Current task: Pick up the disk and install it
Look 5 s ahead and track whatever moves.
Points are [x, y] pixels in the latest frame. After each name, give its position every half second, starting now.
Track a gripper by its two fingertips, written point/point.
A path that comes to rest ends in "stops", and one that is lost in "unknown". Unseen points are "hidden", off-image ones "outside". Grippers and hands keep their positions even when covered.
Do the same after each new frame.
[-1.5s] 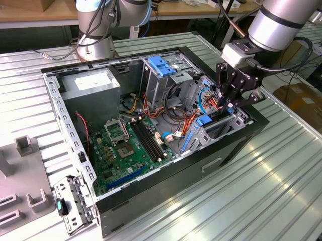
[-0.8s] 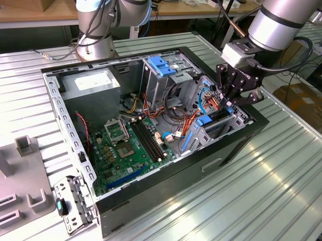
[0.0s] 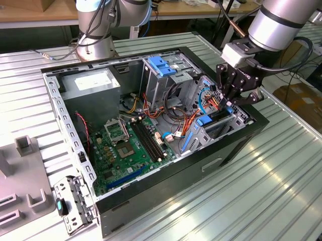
gripper: [223, 107]/[223, 107] [223, 107]/[223, 107] [222, 106]/[222, 106] [226, 99]/[226, 99] [225, 95]/[225, 95] [222, 87]/[223, 87] [218, 83]/[218, 83] [215, 82]/[215, 82] [214, 84]/[215, 85] [210, 84]/[216, 88] [210, 85]/[213, 88]

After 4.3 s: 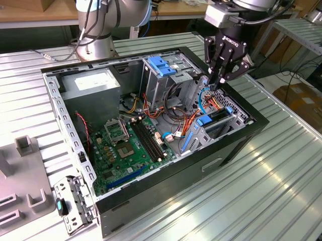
blue SATA data cable connector: [212, 88] [210, 89] [209, 91] [208, 91] [208, 91] [208, 92] [208, 93] [209, 95] stops
gripper: [212, 83]/[217, 88] [209, 84]/[215, 88] [211, 86]/[211, 86] [210, 87]/[211, 88] [210, 87]/[212, 89] [208, 88]/[212, 92] [209, 90]/[211, 91] [212, 92]/[213, 93] [214, 92]/[216, 94] stops

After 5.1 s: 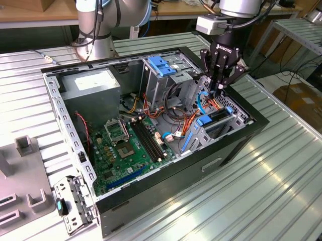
blue SATA data cable connector: [210, 96] [210, 96] [211, 97] [212, 99] [214, 102] [215, 104] [215, 105] [215, 106] [216, 107] stops
gripper: [213, 92]/[217, 95] [214, 93]/[216, 94] [215, 93]/[217, 95] [219, 98]/[221, 100] [220, 100]/[221, 101] [219, 100]/[221, 102] [220, 102]/[221, 103] [220, 103]/[222, 105] [221, 105]/[222, 107] stops

